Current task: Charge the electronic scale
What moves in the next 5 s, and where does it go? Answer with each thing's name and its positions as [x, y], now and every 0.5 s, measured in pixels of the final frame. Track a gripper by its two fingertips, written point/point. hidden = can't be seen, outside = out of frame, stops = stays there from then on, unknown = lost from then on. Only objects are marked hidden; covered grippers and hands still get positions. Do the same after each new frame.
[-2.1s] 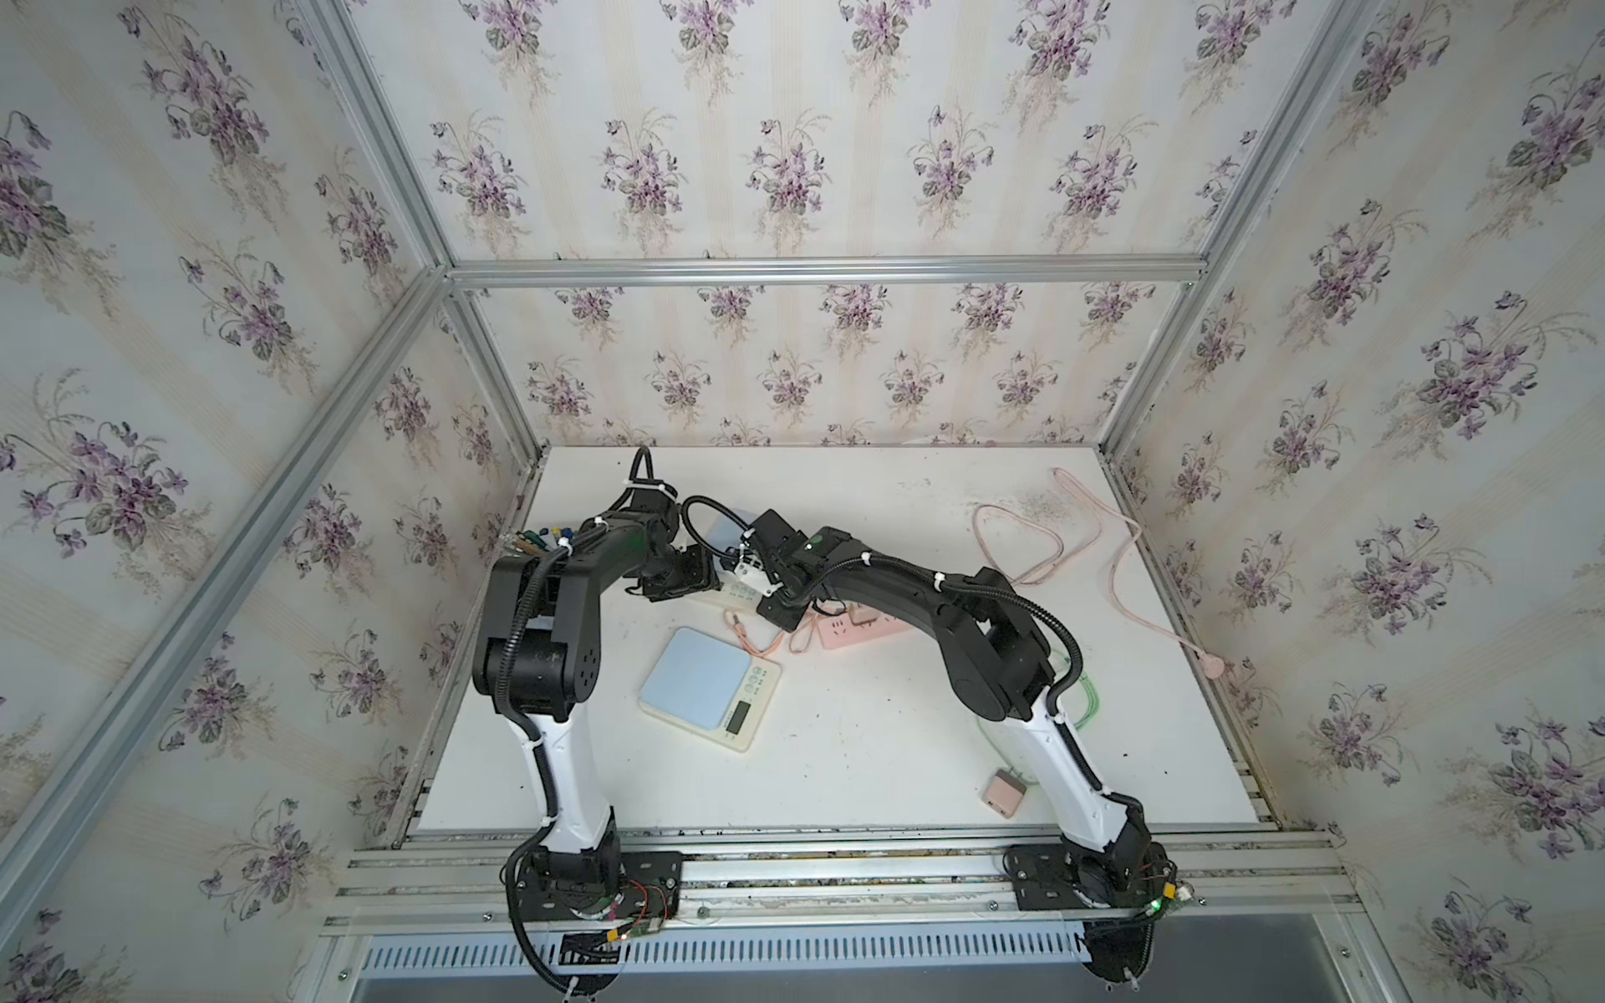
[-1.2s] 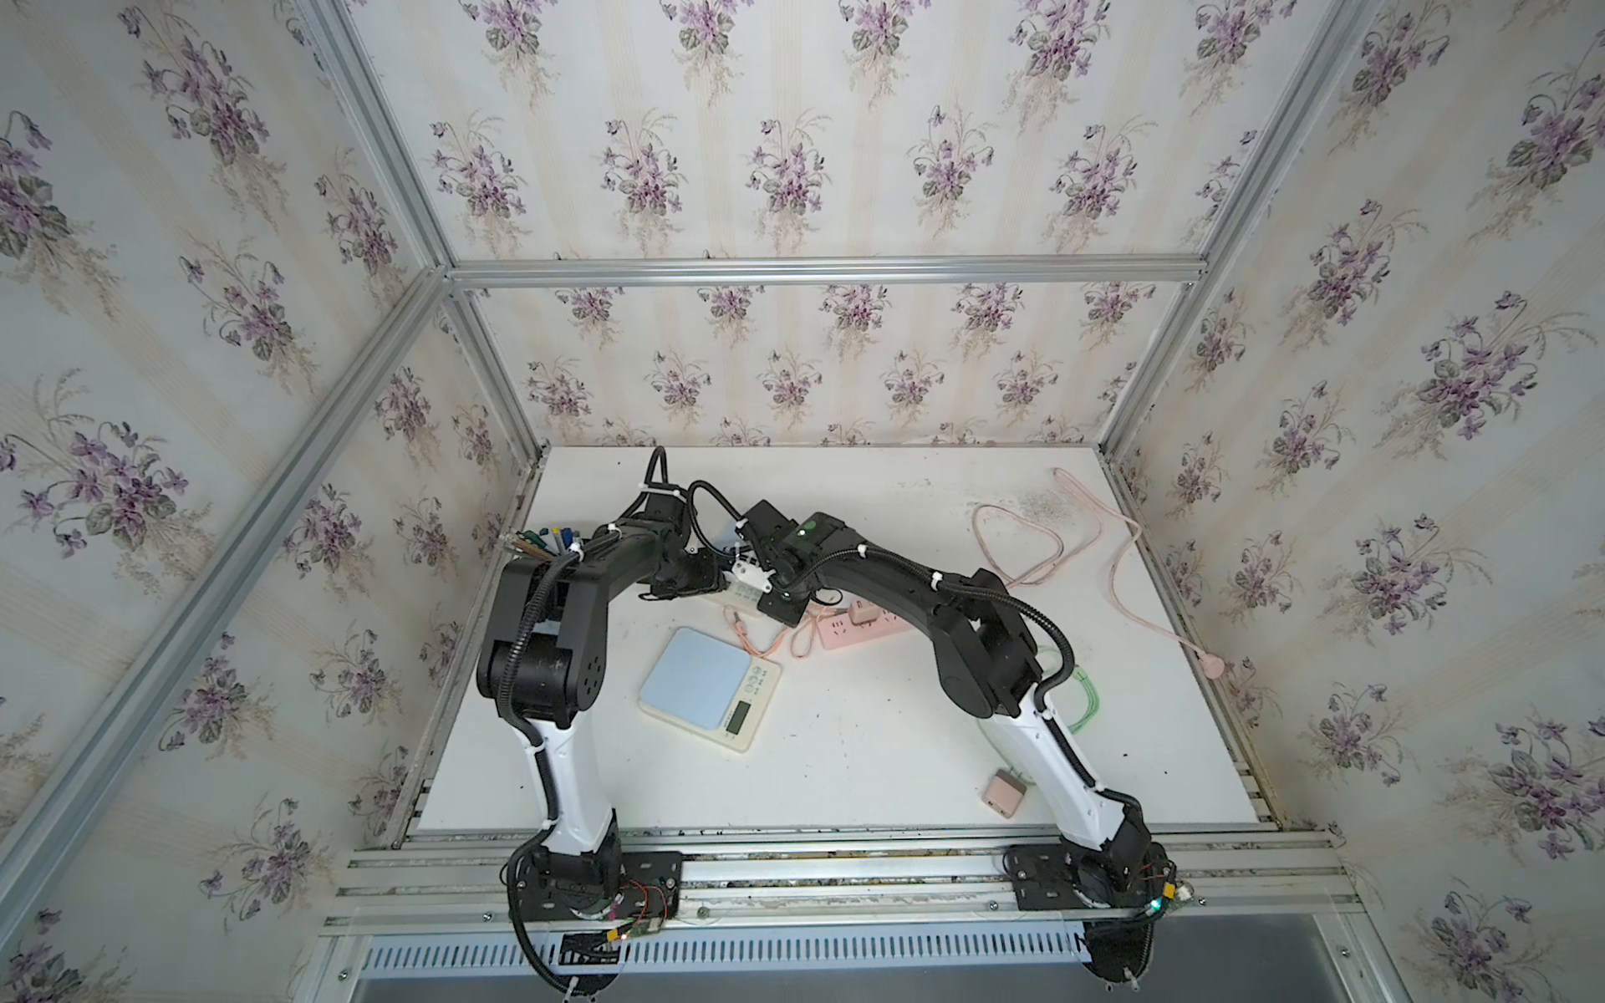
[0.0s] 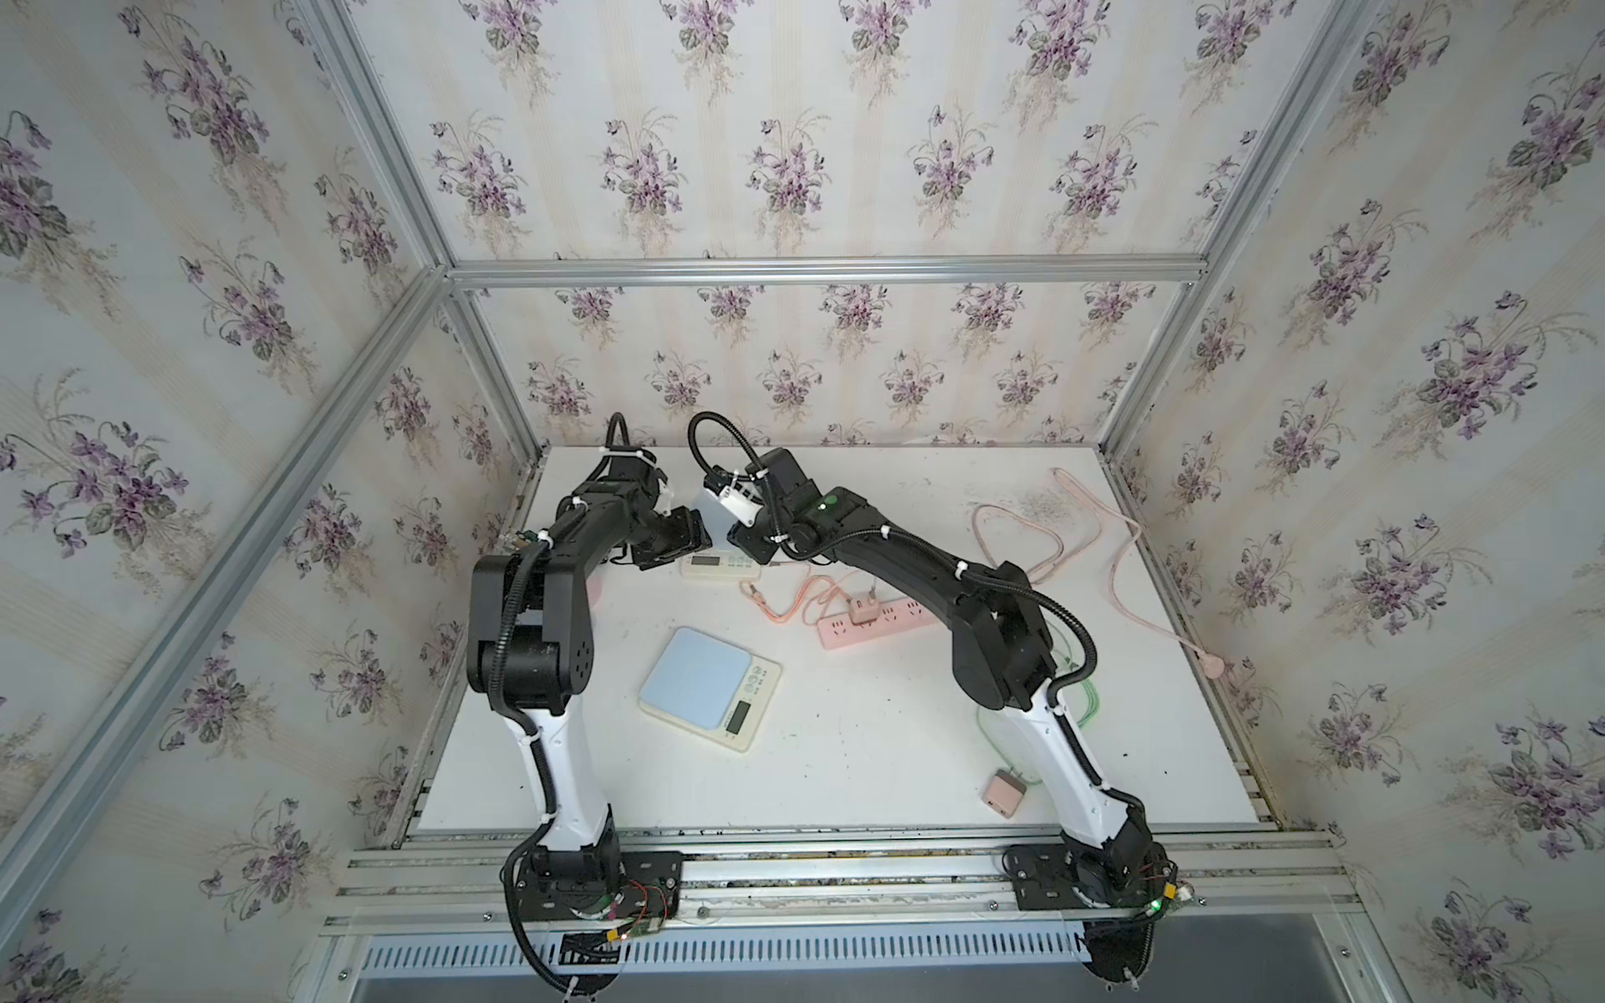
pink charger block: [1003, 792] [1003, 792] [1003, 792] hidden hidden hidden hidden hidden [850, 629] [843, 634] [835, 642]
robot's left gripper: [676, 556]/[711, 543] [716, 544]/[755, 543] [860, 661]/[899, 693] [859, 676]/[899, 708] [970, 760]/[1008, 807] [990, 772]/[1025, 813] [964, 742]/[986, 762] [874, 615]/[895, 621] [849, 629]/[868, 632] [847, 644]/[864, 647] [843, 656]/[860, 659]
robot's right gripper: [731, 537]/[745, 518] [860, 524]/[887, 513] [985, 690]/[1018, 704] [982, 762]/[1019, 782] [999, 659]/[1036, 683] [1013, 630]/[1049, 651] [1002, 615]/[1032, 633] [912, 624]/[939, 601] [881, 639]/[896, 589] [858, 668]/[858, 617] [846, 657]/[846, 644]

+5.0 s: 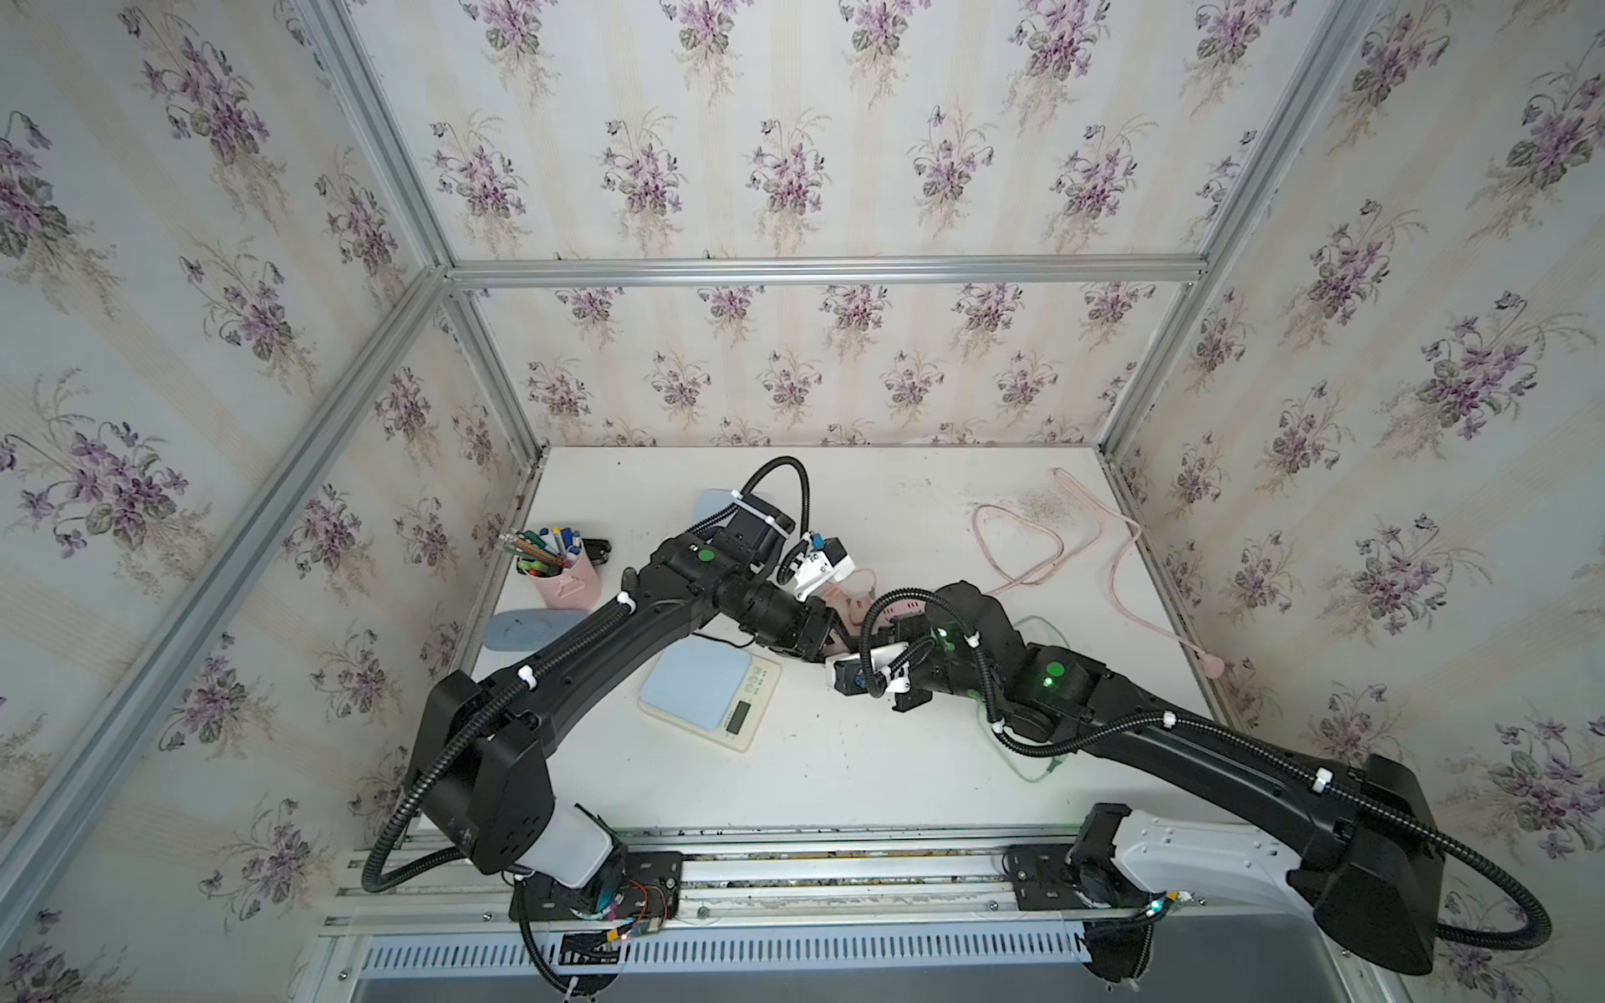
pink power strip: [888, 617] [888, 617] [888, 617] [888, 617] [888, 617] [885, 622] [885, 637] [880, 639] [878, 642] stops
robot's left gripper: [843, 656]/[860, 659] [829, 630]/[859, 634] [856, 631]/[869, 632] [809, 620]/[830, 619] [862, 663]/[885, 668] [869, 656]/[893, 662] [894, 625]/[918, 630] [898, 621]/[922, 627] [896, 619]/[920, 625] [882, 619]/[906, 624] [892, 629]/[917, 632]
robot's right gripper: [846, 657]/[846, 644] [856, 655]/[861, 638] [854, 641]/[860, 624] [962, 538]/[1001, 535] [940, 565]/[965, 573] [939, 599]/[961, 608] [941, 621]/[960, 634] [941, 621]/[959, 634] [942, 628]/[961, 640] [941, 635]/[957, 644] [943, 647]/[960, 656]

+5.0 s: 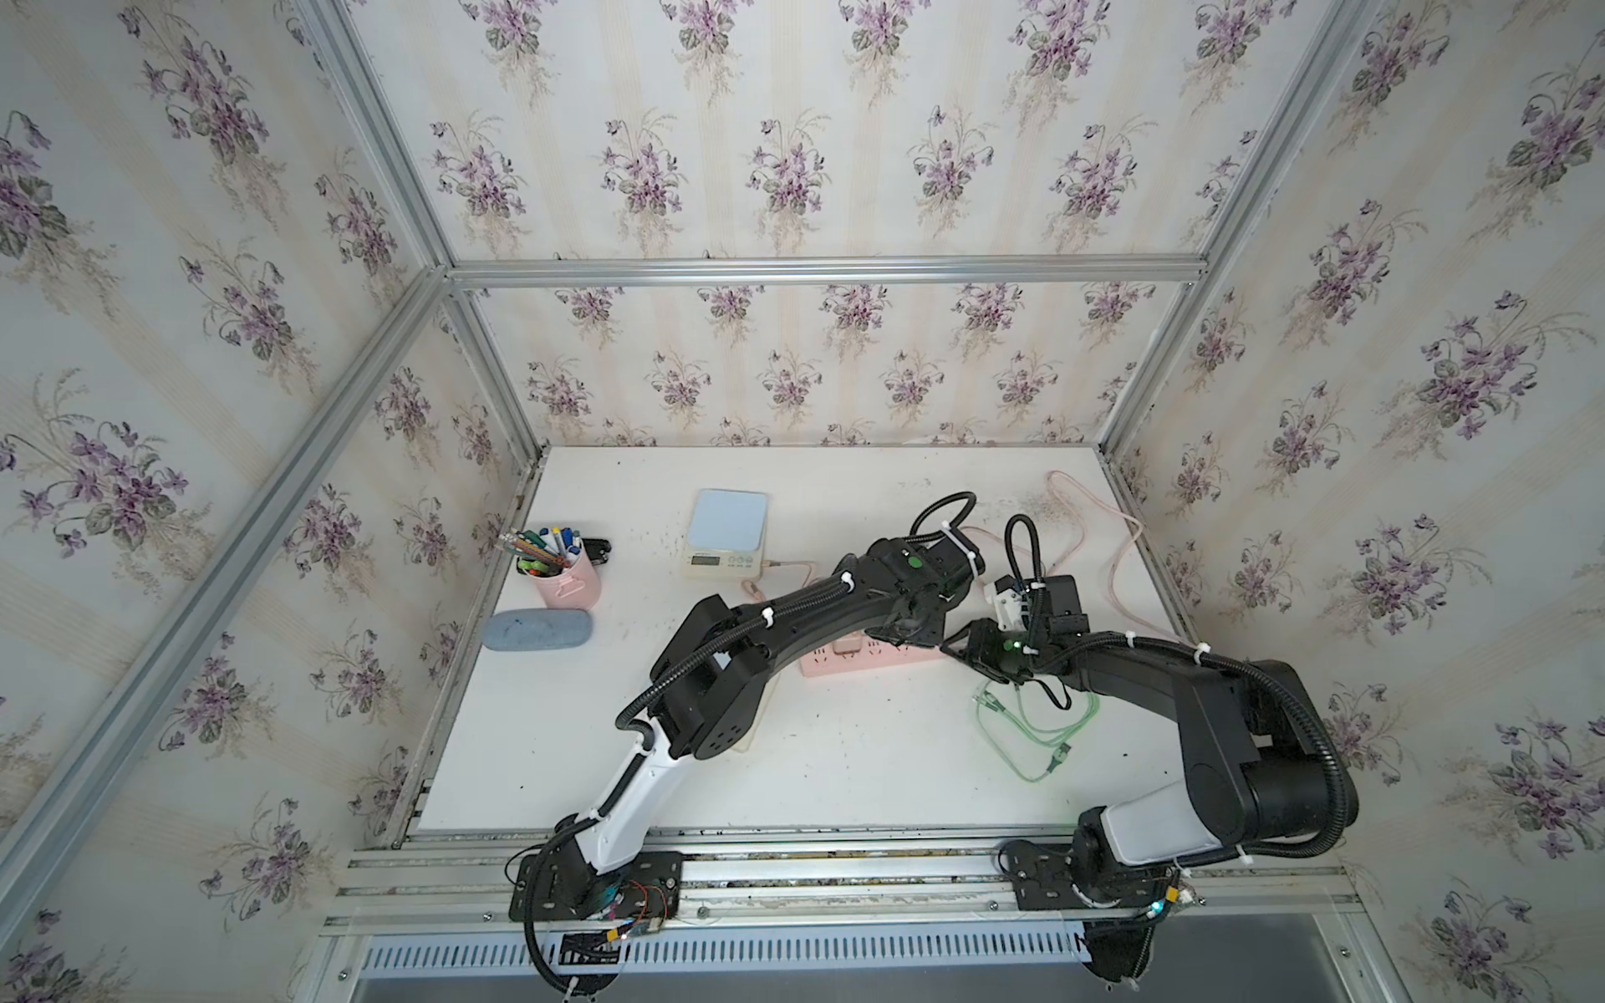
robot's left gripper: [892, 628]/[917, 632] [886, 628]/[910, 628] [891, 630]/[916, 628] [889, 633]/[914, 631] [887, 641]/[911, 640] [887, 645]/[911, 645] [895, 592]/[942, 598] [883, 654]/[923, 673] [880, 698]/[909, 721] [844, 657]/[873, 677] [854, 661]/[883, 683]
robot's right gripper: [943, 647]/[960, 656] [944, 647]/[960, 657] [943, 648]/[959, 657] [943, 651]/[959, 660] [943, 649]/[959, 658] [946, 643]/[964, 653] [981, 633]/[1009, 646] [1021, 619]/[1054, 641] [1052, 627]/[1081, 653] [1023, 589]/[1062, 597] [1023, 632]/[1058, 609]

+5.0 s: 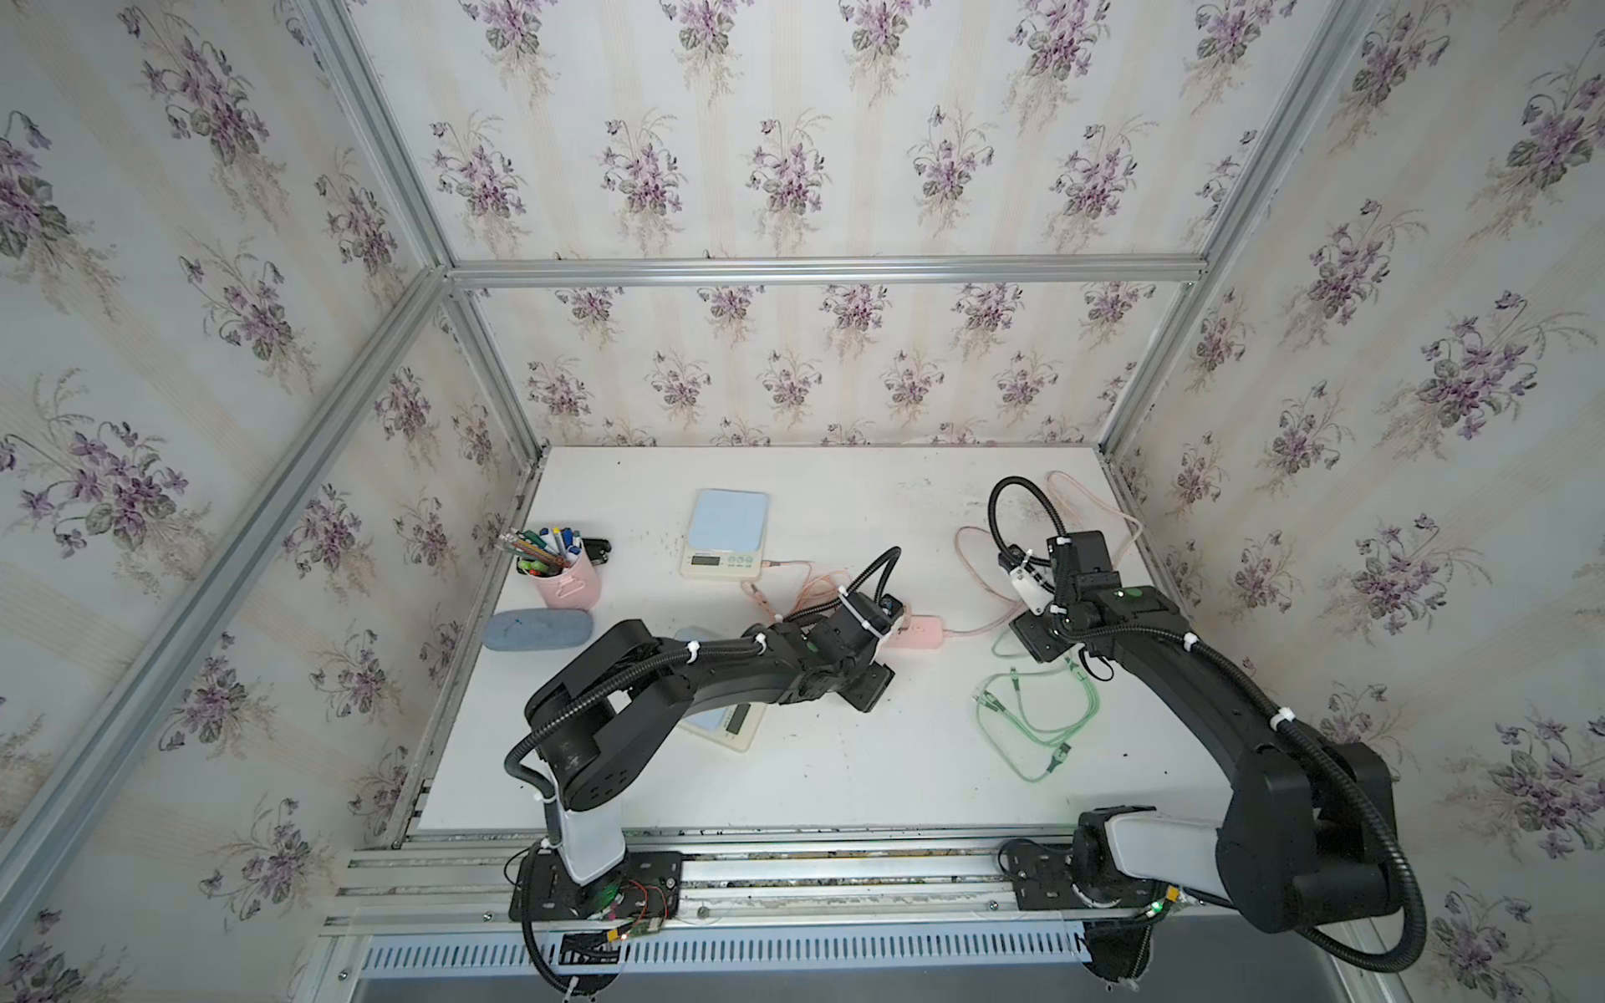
green charging cable: [1036, 700] [1034, 700] [1020, 696] [996, 677] [996, 652] [990, 649] [984, 653] [980, 641] [967, 637] [941, 637] [928, 635]
robot's left gripper: [855, 661]/[884, 683] [860, 662]/[888, 686] [853, 658]/[882, 683] [857, 643]/[887, 670] [906, 655]/[931, 691] [898, 667]/[922, 703] [873, 668]/[898, 701] [851, 656]/[881, 693] [905, 617]/[934, 663] [921, 625]/[932, 641] [917, 617]/[931, 635]
robot's right gripper: [1023, 635]/[1056, 610] [1035, 667]/[1053, 632] [1032, 605]/[1033, 603] [1031, 572]/[1032, 571] [1018, 598]/[1050, 605] [992, 706]/[1015, 732] [947, 692]/[986, 699] [959, 630]/[960, 630] [941, 564]/[942, 565] [946, 541]/[946, 542] [958, 545]/[958, 546]

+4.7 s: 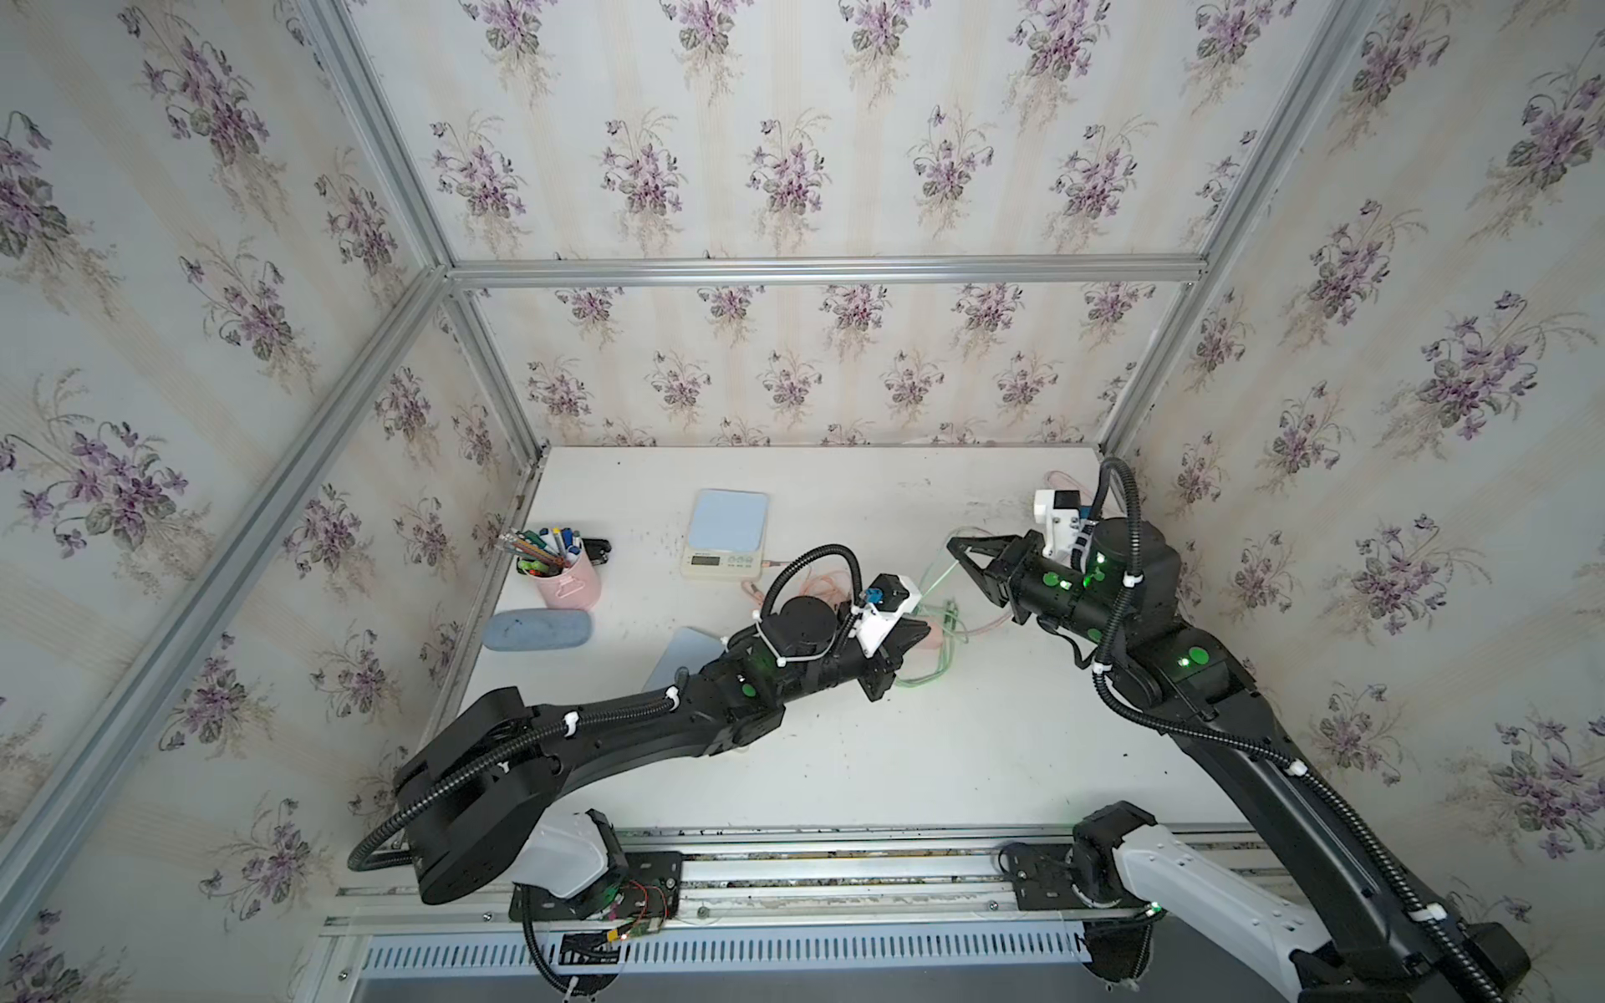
robot's left gripper: [926, 628]/[929, 631] [911, 611]/[933, 638] [927, 611]/[937, 622] [918, 600]/[920, 603] [901, 649]/[903, 651] [908, 656]/[911, 659] [912, 657]/[914, 660] [895, 643]/[911, 661] [894, 646]/[907, 659] [906, 634]/[920, 652] [917, 636]/[921, 640]
robot's right gripper: [951, 544]/[952, 545] [960, 547]/[960, 548] [961, 550]/[961, 551] [999, 554]/[1007, 568] [991, 608]/[1004, 607] [920, 637]/[928, 636] [910, 634]/[923, 637] [912, 633]/[913, 633] [919, 615]/[919, 616] stops

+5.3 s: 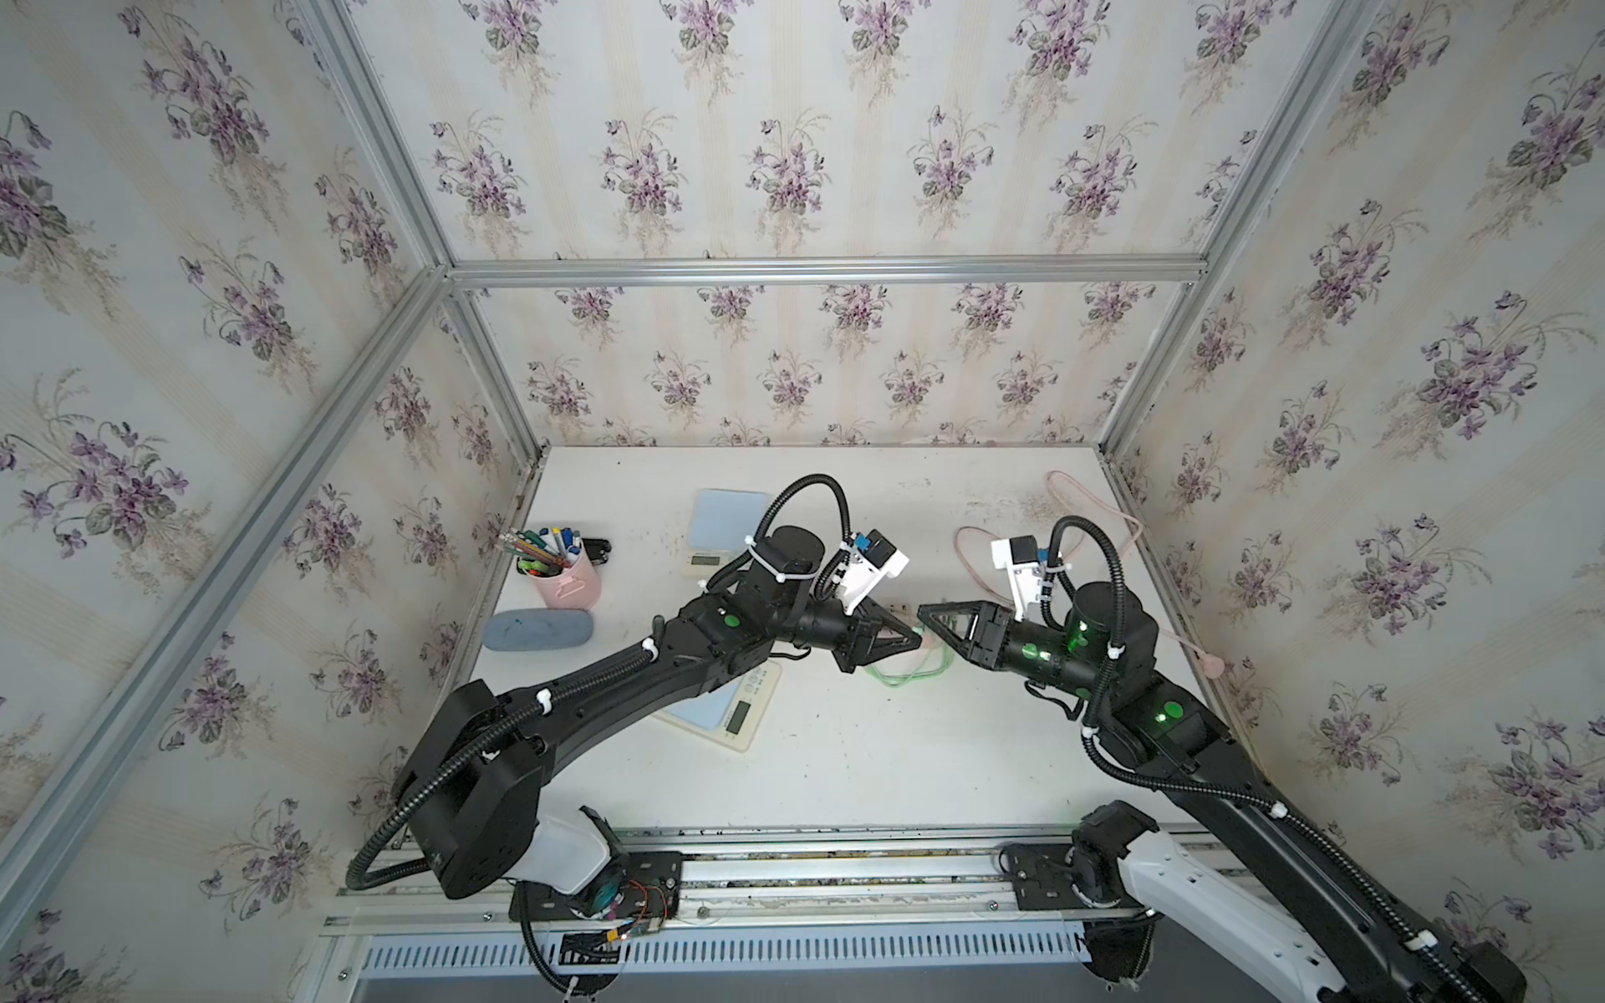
green charging cable: [910, 647] [910, 647] [910, 647] [923, 639] [923, 641] [923, 643] [923, 644] [916, 666] [909, 687] [902, 705] [900, 705]
robot's left gripper: [917, 639]/[918, 641] [915, 644]/[916, 646] [914, 654]/[915, 656] [867, 605]/[885, 622] [867, 620]/[885, 633] [846, 641]/[871, 652] [861, 631]/[876, 636] [846, 656]/[850, 657] [824, 651]/[855, 661] [865, 631]/[889, 637] [855, 623]/[877, 626]
robot's right gripper: [921, 609]/[928, 611] [913, 627]/[919, 621] [914, 638]/[914, 637] [1068, 512]/[1071, 512] [966, 580]/[968, 580] [998, 571]/[1000, 571] [972, 573]/[974, 573] [942, 585]/[943, 586] [915, 596]/[917, 596] stops

